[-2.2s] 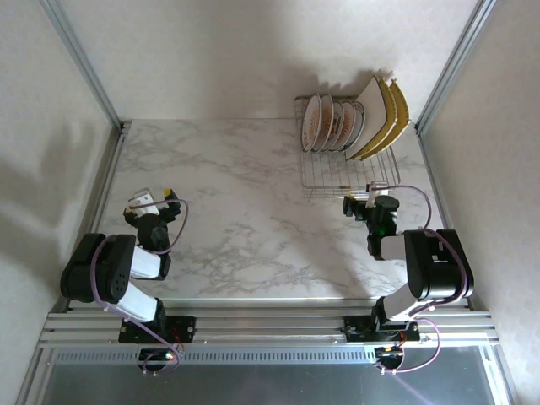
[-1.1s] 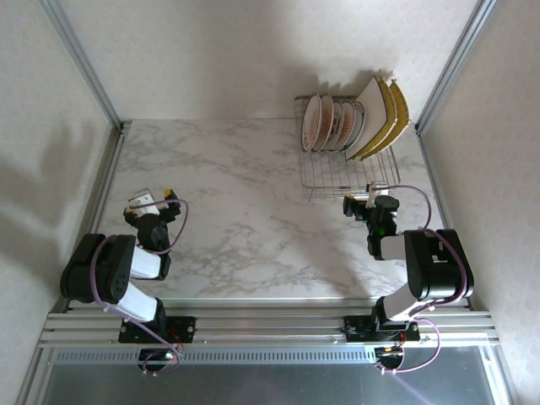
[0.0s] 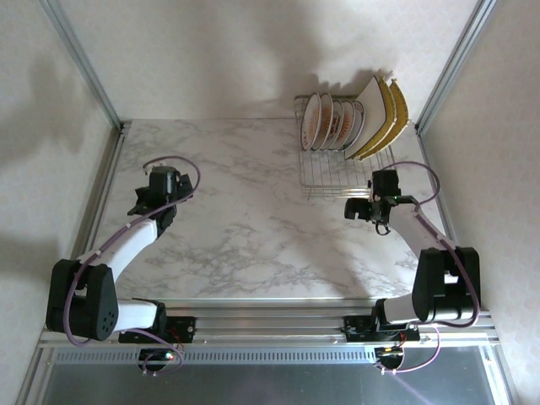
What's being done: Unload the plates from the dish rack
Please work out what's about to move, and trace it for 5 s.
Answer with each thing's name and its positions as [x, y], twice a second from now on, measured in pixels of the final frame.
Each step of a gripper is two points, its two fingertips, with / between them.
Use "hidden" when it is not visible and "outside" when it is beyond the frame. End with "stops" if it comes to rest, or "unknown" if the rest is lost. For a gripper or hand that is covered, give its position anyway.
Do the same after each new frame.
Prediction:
white plate with orange sunburst: [311, 122] [311, 122] [311, 122] [311, 122] [311, 122] [311, 122] [312, 122] [314, 115] [305, 121] [288, 146] [270, 155]
robot's left gripper: [150, 189]/[180, 180] [167, 164]/[197, 162] [177, 166]/[206, 164] [179, 166]/[208, 165] [178, 168]/[207, 167] [178, 169]/[207, 168] [178, 169]/[207, 168] [177, 169]/[207, 168] [175, 173]/[204, 171] [196, 168]/[221, 166] [221, 162]/[231, 158]
robot's right gripper: [352, 211]/[380, 216] [332, 144]/[364, 145] [306, 114]/[329, 111] [306, 104]/[326, 103] [311, 105]/[325, 105] [314, 109]/[321, 109] [320, 109]/[322, 109] [324, 98]/[327, 98] [325, 88]/[328, 88] [307, 146]/[308, 147] [289, 141]/[290, 142]

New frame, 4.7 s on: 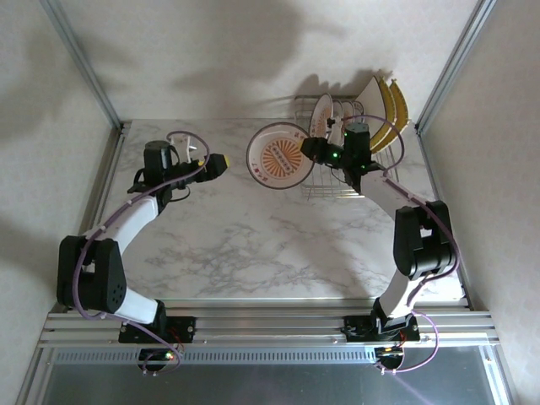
white plate with orange sunburst: [280, 155] [263, 154] [253, 153] [251, 153] [209, 149] [156, 143] [157, 149] stops
robot's left gripper: [209, 164]/[227, 161] [224, 161]/[232, 157] [229, 164]/[229, 164] [229, 167]/[230, 166] [203, 164]/[203, 163] [148, 166]/[148, 165] [151, 175]/[151, 175] [152, 172]/[152, 171] [149, 172]/[151, 164] [136, 181]/[148, 158] [153, 162]/[182, 152]
robot's right gripper: [299, 145]/[301, 145] [278, 145]/[279, 145] [268, 140]/[269, 141] [259, 136]/[273, 142] [288, 128]/[311, 133] [328, 140]/[359, 139] [332, 149]/[363, 147] [331, 152]/[362, 150] [331, 150]/[362, 148] [330, 153]/[361, 151] [329, 138]/[360, 137]

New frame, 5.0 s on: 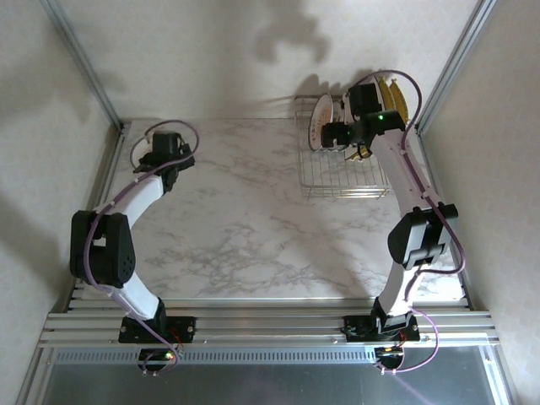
white plate with orange sunburst: [321, 122] [321, 122] [321, 122] [321, 122] [321, 122] [326, 118] [310, 133] [295, 148] [284, 152] [277, 150] [269, 148]
robot's left gripper: [152, 162]/[181, 153] [171, 159]/[201, 158] [173, 163]/[204, 162] [174, 164]/[204, 164] [173, 166]/[203, 165] [172, 169]/[202, 168] [172, 169]/[202, 168] [182, 166]/[211, 165] [192, 158]/[221, 157] [236, 155]/[250, 151] [246, 152]/[246, 152]
robot's right gripper: [329, 139]/[360, 137] [321, 119]/[344, 117] [321, 120]/[335, 119] [327, 115]/[331, 115] [329, 115]/[331, 115] [336, 109]/[338, 109] [341, 99]/[343, 99] [321, 142]/[323, 142] [310, 146]/[311, 147] [300, 148]/[301, 149] [292, 147]/[293, 147]

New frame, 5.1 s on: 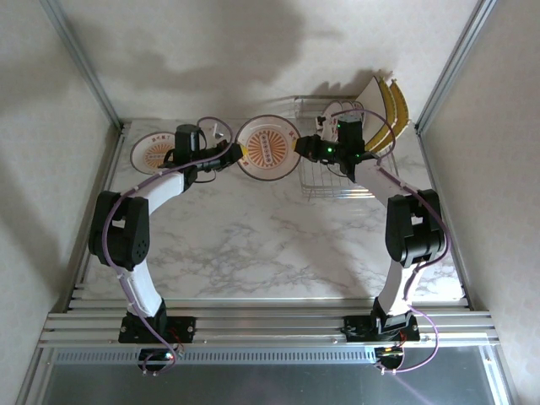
white plate with orange sunburst: [267, 148] [226, 145] [185, 142] [146, 153] [149, 158] [151, 153] [155, 153] stops
robot's left gripper: [246, 153]/[246, 152] [240, 156]/[241, 156] [177, 157]/[177, 157] [132, 172]/[133, 171] [138, 176]/[138, 175] [141, 168]/[141, 167] [143, 169]/[145, 163] [139, 177]/[149, 163] [140, 173]/[166, 162] [167, 168]/[196, 166] [172, 168]/[201, 166]
robot's right gripper: [292, 146]/[293, 147] [289, 133]/[306, 141] [328, 137]/[358, 138] [337, 149]/[368, 146] [336, 153]/[366, 151] [335, 153]/[365, 150] [335, 152]/[365, 149] [335, 152]/[364, 149] [335, 151]/[365, 148] [328, 128]/[356, 125] [324, 123]/[347, 120]

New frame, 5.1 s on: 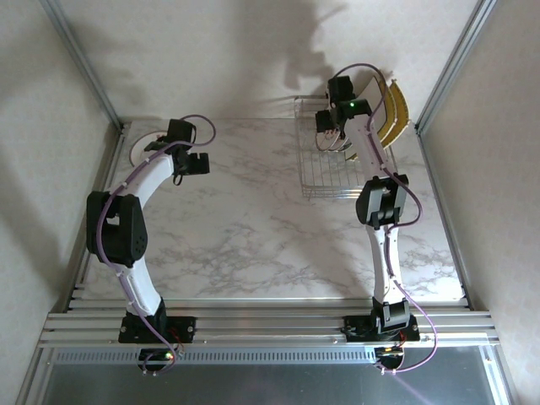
white plate with red characters: [331, 126] [331, 125] [330, 123] [337, 120] [344, 116] [315, 135] [288, 149] [269, 144] [255, 146] [246, 145] [205, 141]
robot's left gripper: [173, 169]/[202, 166] [177, 167]/[206, 165] [178, 167]/[206, 165] [178, 168]/[206, 165] [177, 168]/[206, 165] [179, 170]/[208, 167] [181, 168]/[209, 165] [222, 157]/[239, 151] [236, 153]/[239, 151] [237, 152]/[237, 152] [185, 152]/[186, 151]
robot's right gripper: [325, 124]/[347, 121] [330, 121]/[342, 120] [337, 119]/[338, 119] [345, 113]/[347, 113] [355, 110]/[357, 110] [331, 138]/[332, 138] [311, 151]/[312, 152] [291, 147]/[292, 147] [276, 146]/[276, 146] [269, 138]/[284, 145] [316, 132]/[345, 133]

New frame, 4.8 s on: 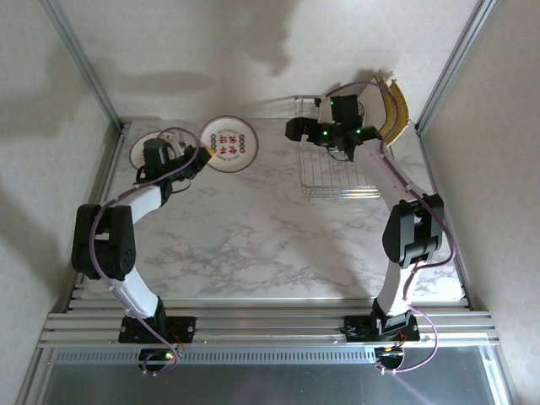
white plate with red characters: [229, 144] [169, 136] [157, 141] [153, 145] [154, 149] [155, 152] [154, 157] stops
robot's left gripper: [212, 154]/[213, 153] [159, 152]/[160, 151] [147, 161]/[147, 161] [148, 159]/[148, 158] [148, 162]/[148, 160] [141, 164]/[149, 150] [135, 173]/[154, 158] [137, 170]/[163, 159] [174, 144]/[204, 142] [178, 150]/[208, 149] [180, 153]/[209, 151]
robot's right gripper: [289, 130]/[312, 135] [339, 146]/[370, 145] [341, 154]/[371, 152] [340, 154]/[371, 152] [339, 154]/[369, 152] [339, 154]/[369, 152] [338, 154]/[368, 152] [338, 145]/[369, 143] [330, 134]/[358, 131] [334, 120]/[358, 119] [340, 120]/[350, 120]

